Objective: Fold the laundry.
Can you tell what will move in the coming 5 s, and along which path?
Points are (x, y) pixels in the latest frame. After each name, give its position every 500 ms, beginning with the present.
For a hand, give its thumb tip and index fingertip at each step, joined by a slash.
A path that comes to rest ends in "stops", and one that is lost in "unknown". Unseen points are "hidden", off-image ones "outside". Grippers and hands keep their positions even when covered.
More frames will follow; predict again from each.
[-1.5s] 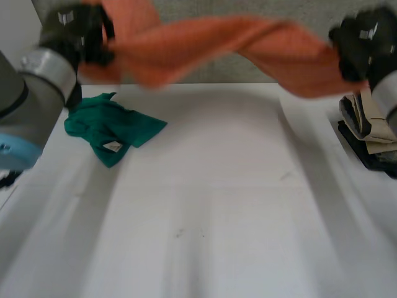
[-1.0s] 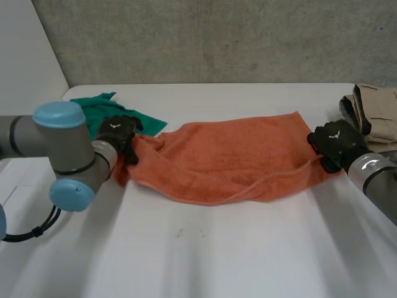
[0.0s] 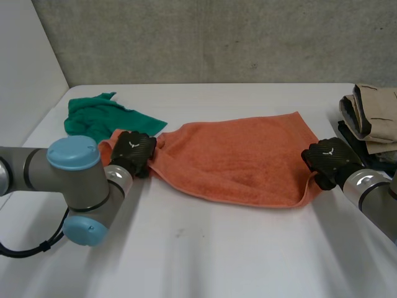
orange towel: (220, 159) (215, 162) (209, 165) (207, 154) (205, 139) (202, 132) (207, 163) (214, 179) (208, 168) (207, 165) (207, 165)
left robot hand: (145, 174)/(153, 158) (125, 161)/(134, 145) (106, 148)/(116, 132) (109, 153)/(118, 137) (118, 162)/(126, 147) (95, 166)/(99, 152) (69, 198)/(85, 175) (94, 171)/(108, 155) (119, 140)/(130, 115) (119, 148)/(127, 110) (112, 165)/(119, 113)
right robot hand: (321, 185)/(311, 169) (336, 161)/(326, 147) (352, 136)/(341, 125) (342, 144)/(331, 133) (326, 159)/(315, 147) (335, 165)/(324, 153) (371, 201)/(356, 192) (360, 178)/(345, 164) (329, 142)/(318, 111) (329, 155)/(319, 128) (337, 180)/(326, 163)

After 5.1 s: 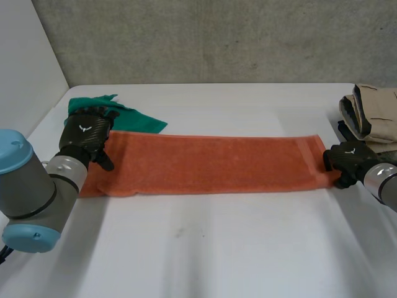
orange towel: (207, 165) (204, 169) (202, 174) (200, 179) (199, 183) (198, 187) (199, 188) (196, 188) (196, 188) (233, 118) (316, 95)
left robot hand: (111, 168)/(118, 114) (117, 162)/(124, 105) (123, 156)/(130, 95) (133, 152)/(140, 90) (160, 157)/(167, 97) (188, 161)/(193, 104) (181, 213)/(177, 163) (194, 169)/(223, 103) (198, 174)/(225, 106) (196, 159)/(221, 88) (203, 153)/(230, 80)
right robot hand: (338, 185)/(328, 169) (303, 191)/(286, 163) (268, 197)/(245, 157) (239, 199)/(212, 148) (235, 187)/(211, 130) (231, 174)/(211, 112) (238, 203)/(215, 157) (223, 229)/(188, 176) (219, 220)/(189, 178) (250, 130)/(232, 99) outside

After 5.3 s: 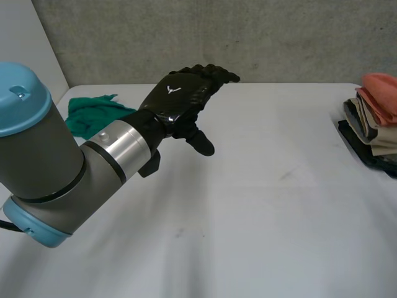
green towel: (110, 126) (110, 126) (110, 126) (112, 126) (208, 108) (231, 166) (235, 179) (234, 180) (214, 176) (224, 177) (226, 178)
left robot hand: (212, 153)/(239, 79) (158, 119)/(176, 50) (104, 85)/(114, 21) (100, 139)/(108, 125) (212, 97)/(218, 78) (173, 138)/(189, 87) (150, 147)/(165, 107) (132, 147)/(142, 127) (129, 130)/(131, 115) (131, 171)/(142, 138) (127, 191)/(137, 160)
right robot hand: outside outside (335, 132)/(310, 72) (313, 192)/(285, 138) (315, 193)/(287, 138) (327, 190)/(315, 134) (325, 193)/(312, 151) (321, 195)/(302, 170) (341, 122)/(329, 101) (317, 164)/(297, 126) (318, 204)/(288, 155)

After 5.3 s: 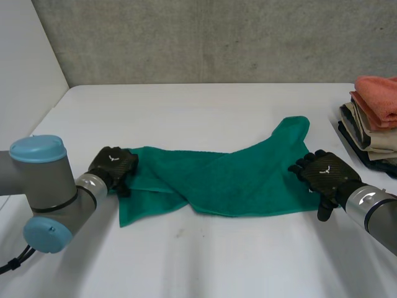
green towel: (226, 178) (224, 178) (198, 164) (193, 161) (209, 148) (228, 61) (213, 121) (222, 134) (221, 67) (207, 78) (208, 174)
left robot hand: (127, 194)/(135, 173) (124, 172)/(131, 156) (121, 107)/(123, 93) (127, 110)/(126, 99) (99, 125)/(101, 116) (99, 8)/(99, 5) (98, 140)/(104, 124) (91, 158)/(99, 144) (73, 29)/(75, 20) (83, 87)/(86, 72) (80, 224)/(97, 205)
right robot hand: (322, 218)/(289, 169) (318, 220)/(289, 169) (293, 224)/(273, 172) (291, 177)/(282, 161) (361, 120)/(345, 109) outside (336, 125)/(324, 109) (354, 141)/(341, 131) (375, 25)/(370, 18) (328, 84)/(320, 69) (339, 205)/(317, 193)

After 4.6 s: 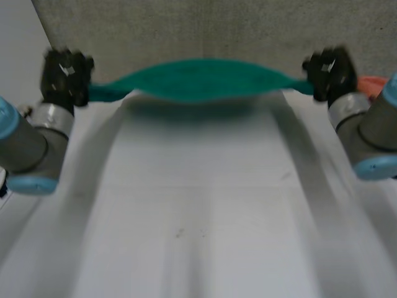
green towel: (205, 82) (208, 175) (210, 180) (212, 177) (220, 179) (228, 180) (197, 187) (190, 190) (181, 193) (177, 195) (174, 196)
left robot hand: (85, 102)/(89, 86) (83, 214)/(99, 196) (103, 161)/(112, 137) (119, 150)/(129, 95) (126, 139)/(135, 73) (133, 127)/(142, 51) (135, 138)/(143, 65) (147, 144)/(156, 73) (142, 150)/(150, 79) (146, 184)/(153, 122) (160, 198)/(174, 138)
right robot hand: (318, 99)/(310, 83) (336, 196)/(315, 183) (321, 153)/(304, 130) (309, 161)/(291, 115) (290, 154)/(268, 115) (271, 146)/(244, 115) (201, 216)/(168, 180) (232, 194)/(208, 153) (208, 181)/(184, 149) (211, 196)/(188, 154) (211, 212)/(185, 163)

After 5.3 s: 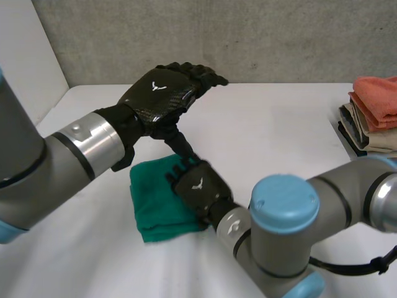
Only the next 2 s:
orange towel: (378, 103) (378, 103) (378, 103) (378, 105) (378, 111)
green towel: (173, 197) (172, 194) (189, 153) (295, 43) (381, 89)
left robot hand: (194, 158)/(227, 83) (193, 162)/(233, 89) (191, 159)/(228, 85) (184, 147)/(216, 68) (189, 160)/(222, 83)
right robot hand: (202, 227)/(167, 177) (190, 233)/(158, 187) (205, 174)/(184, 146) (300, 34)/(288, 9) outside

